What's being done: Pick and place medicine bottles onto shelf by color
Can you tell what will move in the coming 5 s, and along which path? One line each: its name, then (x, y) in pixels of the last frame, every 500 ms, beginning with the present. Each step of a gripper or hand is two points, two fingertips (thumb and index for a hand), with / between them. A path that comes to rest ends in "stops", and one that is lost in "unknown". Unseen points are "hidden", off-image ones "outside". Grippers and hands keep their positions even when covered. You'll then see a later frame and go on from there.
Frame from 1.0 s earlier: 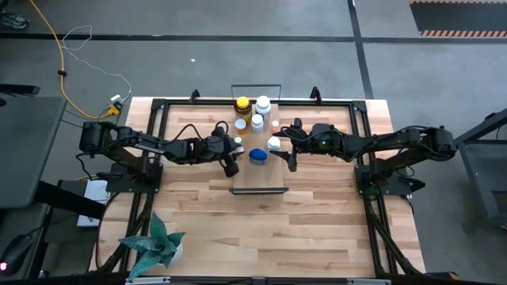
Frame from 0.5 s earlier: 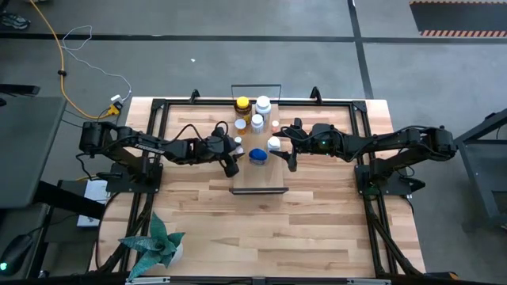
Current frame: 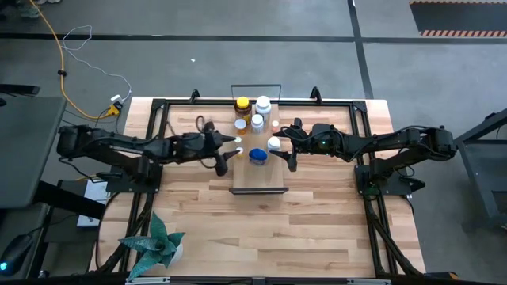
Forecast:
robot's left gripper: (236, 140)/(240, 151) (215, 134)/(217, 146) (212, 136)/(214, 148) (212, 137)/(215, 146) (208, 156)/(208, 156) (197, 155)/(197, 155) (201, 163)/(201, 163) stops
robot's right gripper: (270, 151)/(272, 136) (270, 151)/(272, 136) (269, 150)/(273, 136) (270, 144)/(275, 131) (270, 144)/(275, 132) (270, 144)/(275, 132) (270, 144)/(275, 132) (291, 144)/(291, 143) (305, 156)/(305, 156) (311, 160)/(311, 160) (316, 155)/(316, 155)

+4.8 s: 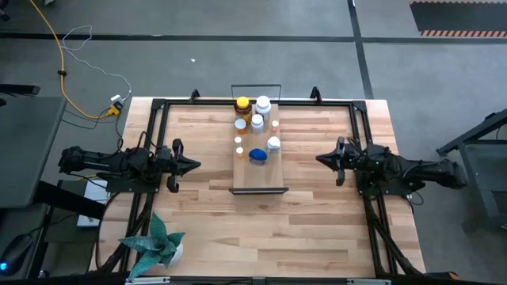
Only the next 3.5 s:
human hand: outside outside outside outside outside (0, 269)/(6, 253) (1, 254)/(13, 241) (1, 255)/(13, 241)

